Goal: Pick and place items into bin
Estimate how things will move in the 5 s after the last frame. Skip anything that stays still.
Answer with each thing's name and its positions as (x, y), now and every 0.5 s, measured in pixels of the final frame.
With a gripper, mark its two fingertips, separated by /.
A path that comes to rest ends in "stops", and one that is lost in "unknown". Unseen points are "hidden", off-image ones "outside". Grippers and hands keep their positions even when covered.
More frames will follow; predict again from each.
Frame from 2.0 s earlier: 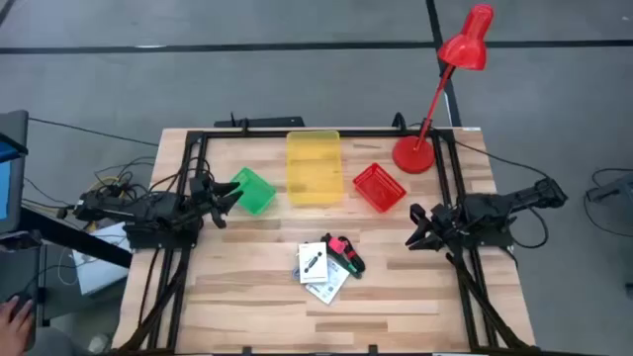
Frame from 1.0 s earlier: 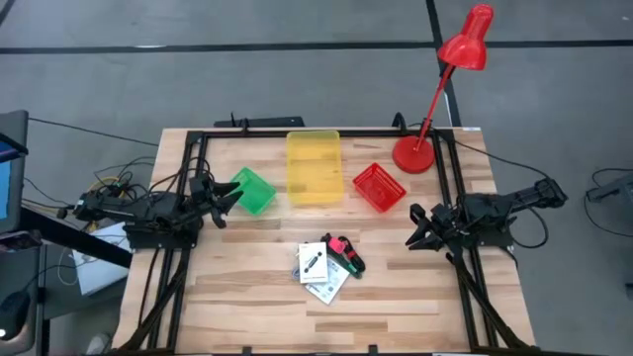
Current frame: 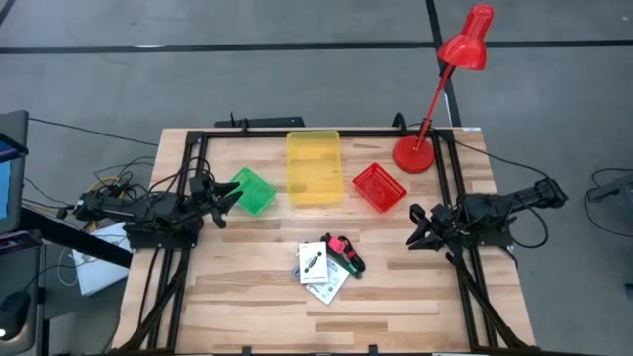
robot's right gripper: (410, 248)/(407, 244) (410, 248)/(407, 244) (410, 248)/(407, 244) (410, 248)/(407, 244) (410, 248)/(407, 244) (410, 248)/(407, 244) (422, 237)/(418, 234) (434, 224)/(431, 219) (401, 252)/(399, 247) (374, 253)/(372, 248) (353, 251)/(352, 247)

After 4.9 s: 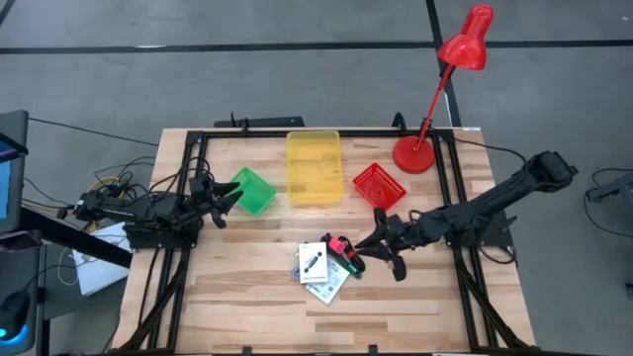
robot's right gripper: (356, 252)/(355, 248) (348, 255)/(348, 252) (345, 264)/(345, 262) (340, 272)/(339, 269) (339, 274)/(337, 265) (338, 276)/(338, 267) (336, 267)/(340, 259) (336, 261)/(341, 255) (330, 273)/(336, 266) (322, 278)/(329, 272) (324, 275)/(332, 269)

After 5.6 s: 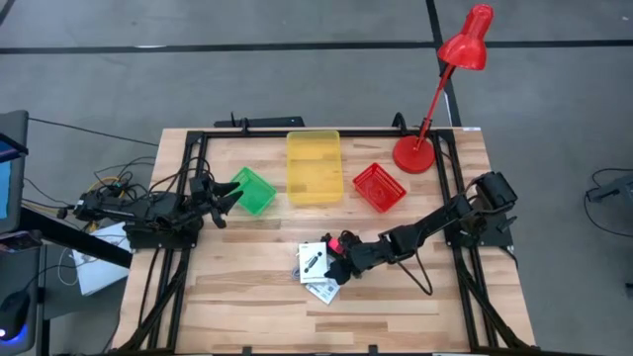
robot's right gripper: (325, 275)/(333, 270) (324, 275)/(332, 270) (323, 274)/(331, 270) (321, 275)/(329, 270) (322, 275)/(330, 270) (318, 279)/(326, 275) (317, 278)/(326, 274) (319, 278)/(325, 275) stops

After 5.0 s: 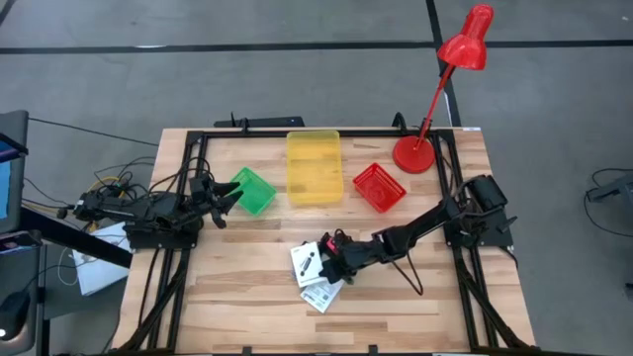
white box with product picture: (309, 264) (308, 261) (332, 217) (367, 184) (373, 184) (379, 185) (383, 187) (382, 194) stops
robot's right gripper: (320, 274)/(320, 274) (321, 269)/(321, 269) (347, 227)/(347, 227) (379, 194)/(379, 193) (394, 184)/(394, 184) (398, 191)/(399, 191) (396, 193)/(398, 191) (392, 192)/(394, 189) (384, 189)/(387, 186) (368, 207)/(369, 202) (360, 247)/(359, 241)

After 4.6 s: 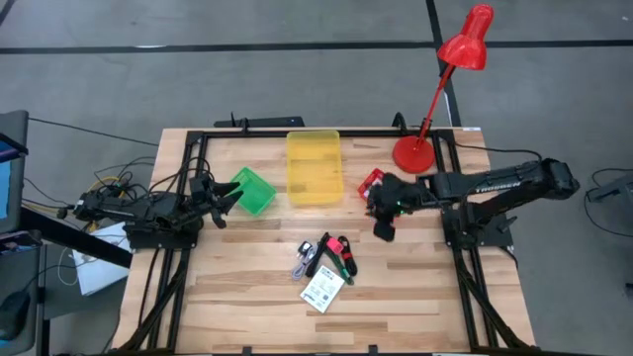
robot's right gripper: (365, 214)/(366, 209) (355, 254)/(354, 249) (340, 281)/(338, 276) (337, 294)/(334, 289) (342, 302)/(339, 298) (339, 304)/(335, 300) (334, 307)/(331, 303) (328, 304)/(325, 301) (327, 301)/(324, 297) (319, 307)/(319, 307) (326, 314)/(326, 314)

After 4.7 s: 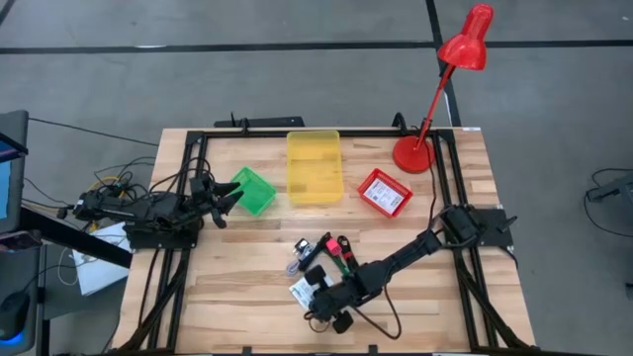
white package with printed label: (312, 288) (325, 288) (331, 266) (348, 213) (368, 190) (384, 182) (382, 188) stops
robot's right gripper: (321, 311)/(321, 311) (328, 308)/(328, 308) (329, 289)/(329, 289) (336, 227)/(336, 227) (358, 185)/(358, 185) (367, 184)/(367, 184) (368, 188)/(368, 188) (370, 189)/(370, 189) (370, 189)/(371, 188) (372, 192)/(373, 191) (371, 196)/(373, 193)

